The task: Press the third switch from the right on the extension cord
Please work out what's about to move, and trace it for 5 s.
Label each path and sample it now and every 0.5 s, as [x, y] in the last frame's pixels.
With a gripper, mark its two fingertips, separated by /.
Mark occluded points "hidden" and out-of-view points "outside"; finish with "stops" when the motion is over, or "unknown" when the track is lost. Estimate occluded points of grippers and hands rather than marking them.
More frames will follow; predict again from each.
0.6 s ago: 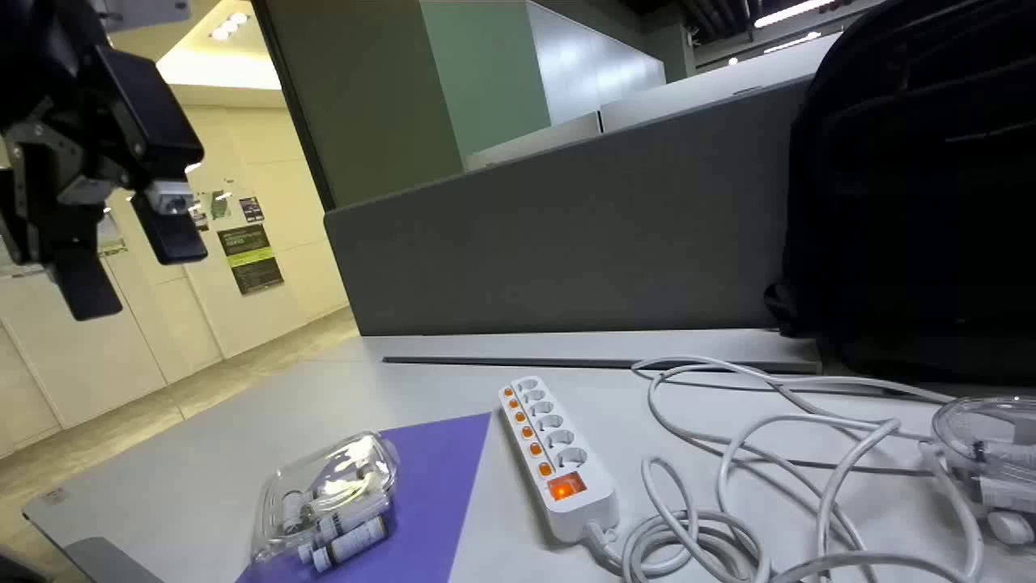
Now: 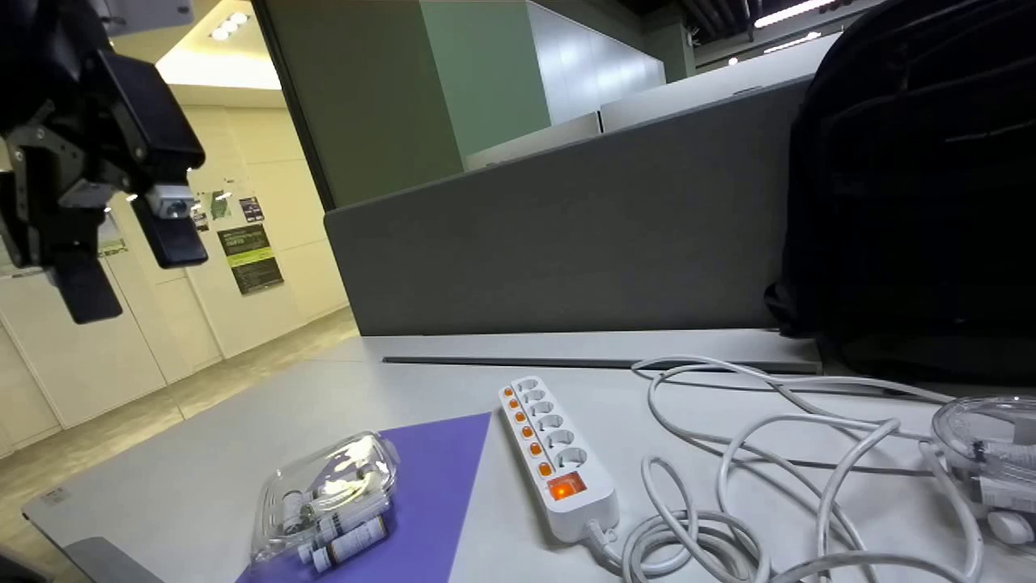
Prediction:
gripper: [186, 262]/[105, 313] [206, 258]/[125, 307] [381, 236]/[299, 283] [510, 260]/[438, 294] [565, 312]/[537, 320] [539, 345]/[539, 345] [530, 358]/[529, 358] [524, 379]/[524, 379] [530, 399]/[530, 399] [535, 413]/[535, 413] [531, 418]/[530, 418]

